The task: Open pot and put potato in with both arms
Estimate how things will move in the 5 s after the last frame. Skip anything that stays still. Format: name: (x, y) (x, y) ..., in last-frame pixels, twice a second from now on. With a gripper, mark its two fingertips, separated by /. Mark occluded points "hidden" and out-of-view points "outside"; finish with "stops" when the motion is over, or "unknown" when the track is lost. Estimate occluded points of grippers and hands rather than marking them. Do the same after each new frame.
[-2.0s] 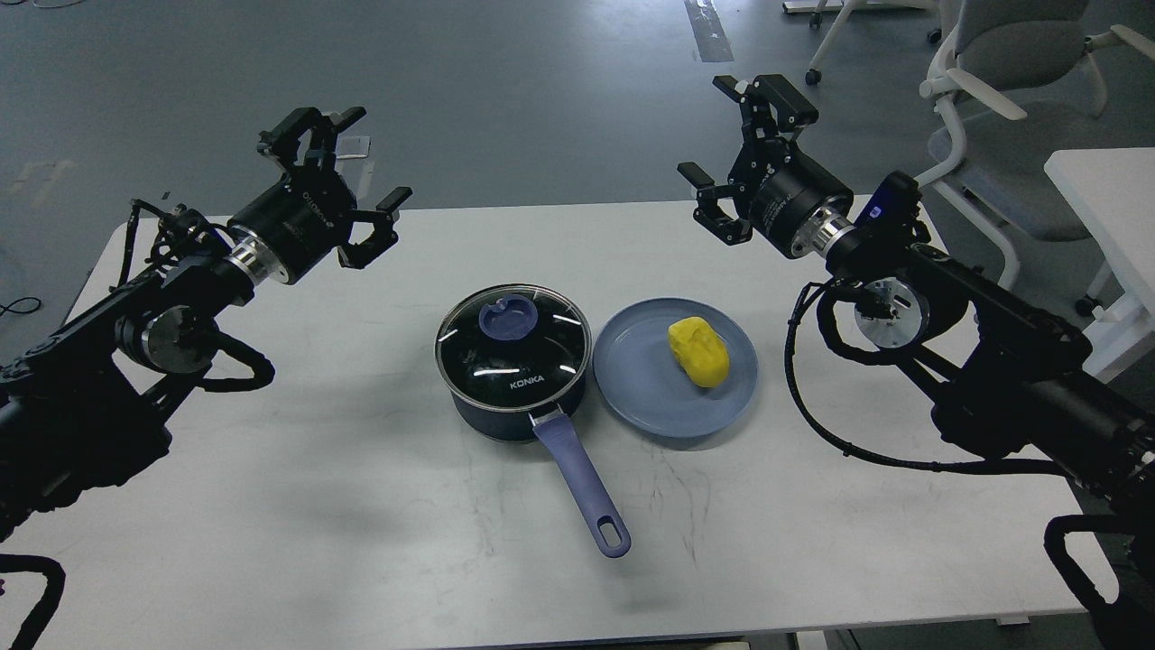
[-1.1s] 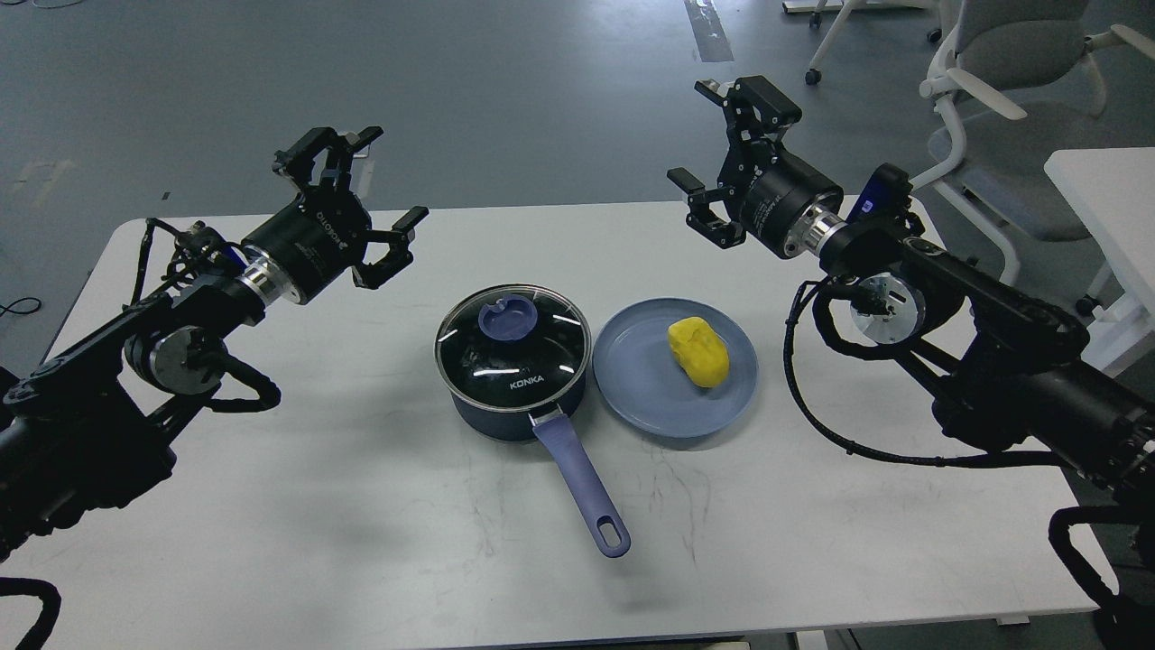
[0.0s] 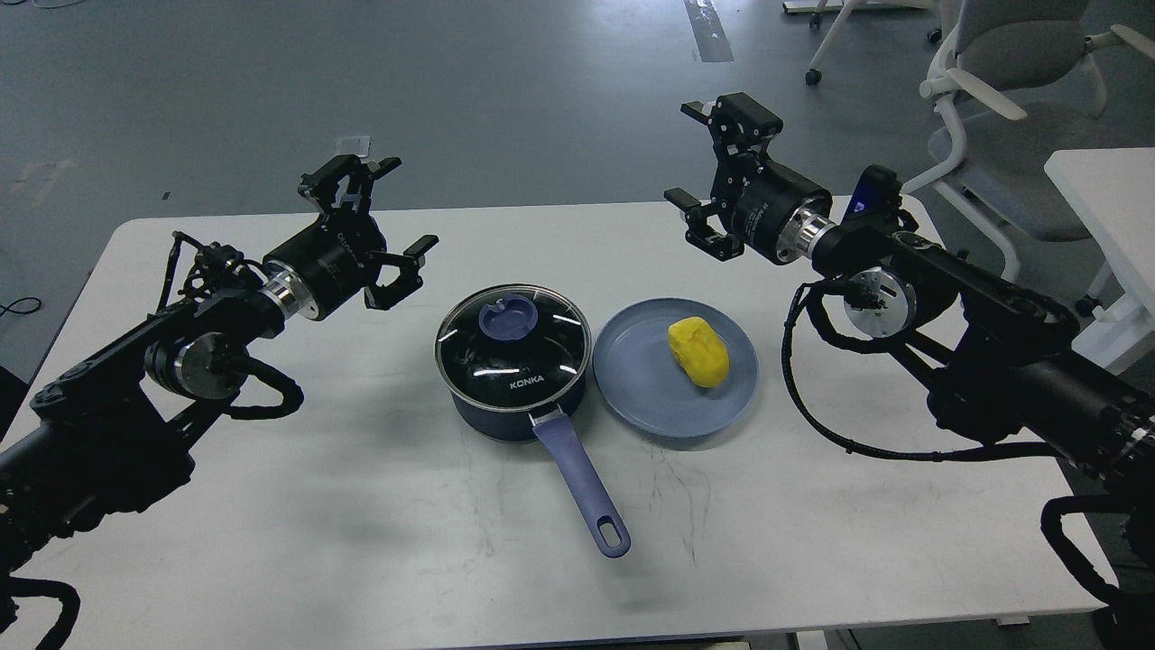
robot's left gripper: (383, 162)/(421, 231) (355, 108)/(370, 177) (414, 101)/(380, 129) (469, 181)/(413, 152) (555, 256)/(506, 210) (538, 287)/(491, 240) (526, 326)/(481, 279) (533, 335)/(490, 285) (537, 339)/(495, 288) (538, 335)/(502, 292) (526, 325)/(515, 312)
robot's right gripper: (689, 109)/(671, 188) (696, 107)/(678, 186) (703, 101)/(684, 180) (719, 96)/(698, 175) (744, 92)/(721, 171) (784, 98)/(761, 175) (783, 102)/(760, 179) (788, 106)/(766, 182) stops

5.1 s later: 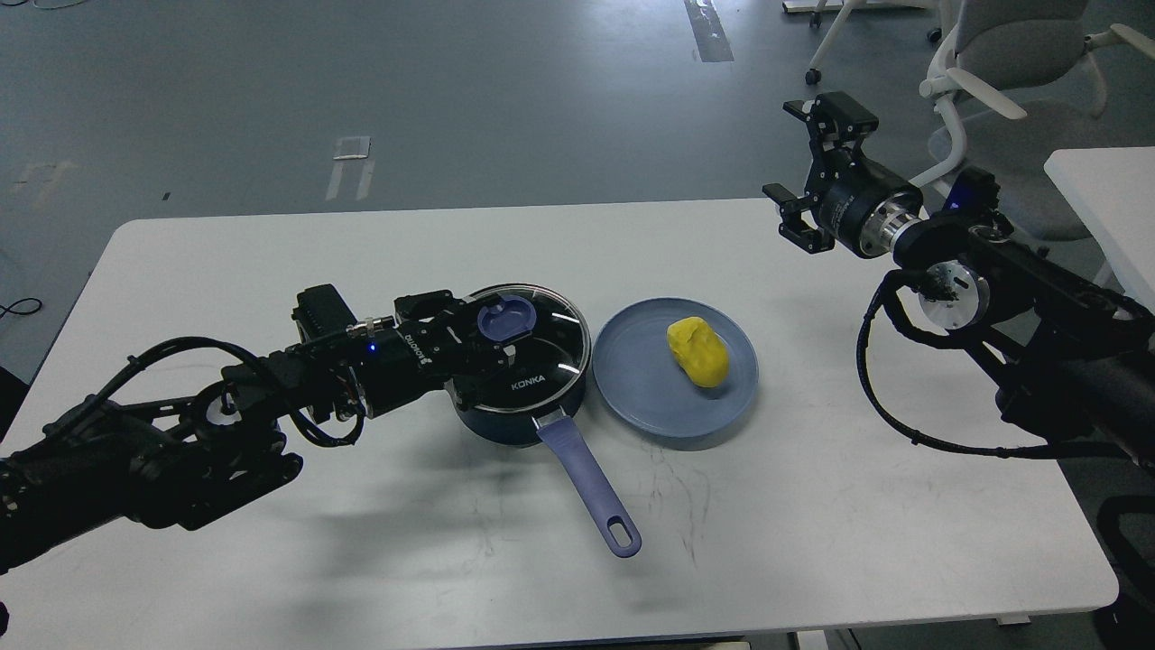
glass lid with blue knob: (514, 345) (514, 345) (465, 329) (385, 305) (278, 331) (262, 393) (285, 399) stops
robot's left gripper: (525, 325)/(515, 312) (525, 323)/(516, 312) (509, 312)/(499, 300) (400, 262)/(389, 250) (286, 292)/(273, 282) (263, 364)/(250, 357) (288, 367)/(274, 361) (307, 379)/(249, 358) (302, 357)/(244, 343) (285, 283)/(227, 270) outside/(261, 23)
robot's right gripper: (791, 107)/(770, 183) (791, 103)/(769, 180) (791, 103)/(769, 180) (790, 92)/(768, 169) (794, 95)/(773, 172) (790, 98)/(770, 175) (793, 99)/(772, 176) (804, 93)/(782, 170) (810, 88)/(787, 166) (815, 85)/(792, 163) (801, 50)/(778, 132)

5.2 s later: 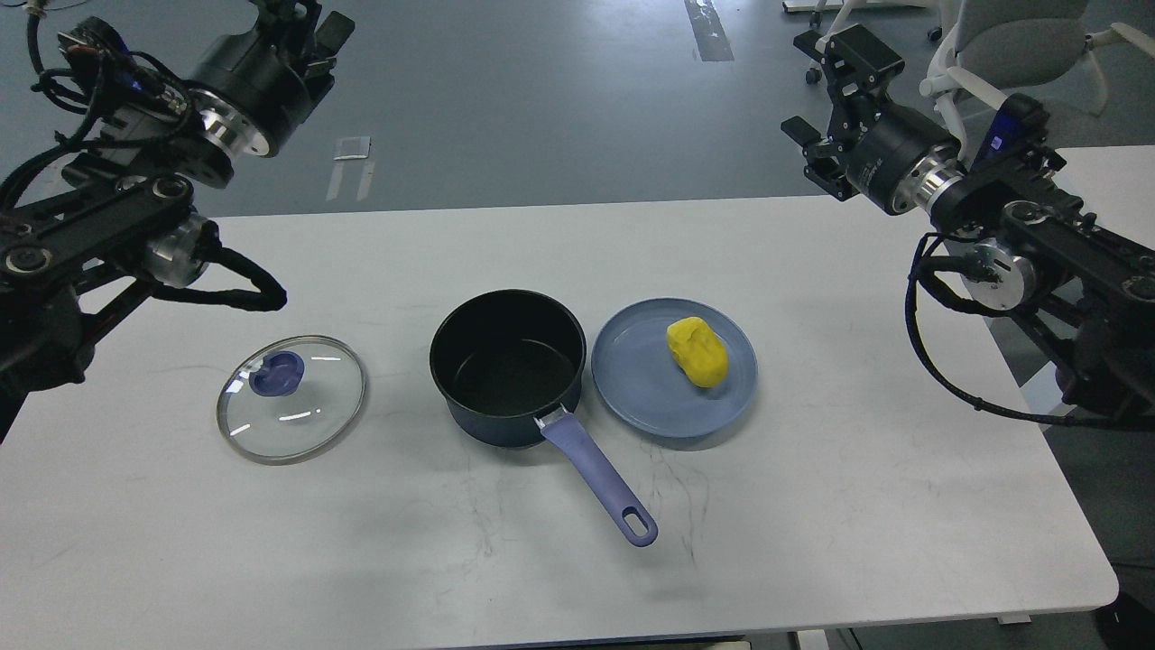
yellow potato: (698, 352) (698, 352) (698, 352) (698, 352) (698, 352) (698, 352) (686, 355) (660, 329) (589, 261) (532, 305) (520, 348)
robot's left gripper: outside/(341, 7) (401, 17)/(434, 107) (390, 36)/(425, 124) (396, 46)/(430, 133) (390, 38)/(426, 125) stops
robot's right gripper: (801, 41)/(787, 120) (770, 104)/(789, 160) (717, 255)/(766, 265) (703, 305)/(755, 306) (687, 323)/(739, 321) (674, 338)/(723, 335) (668, 356)/(693, 352) (658, 358)/(674, 355) (595, 244)/(612, 238) (491, 322)/(544, 291) (479, 296)/(535, 280)

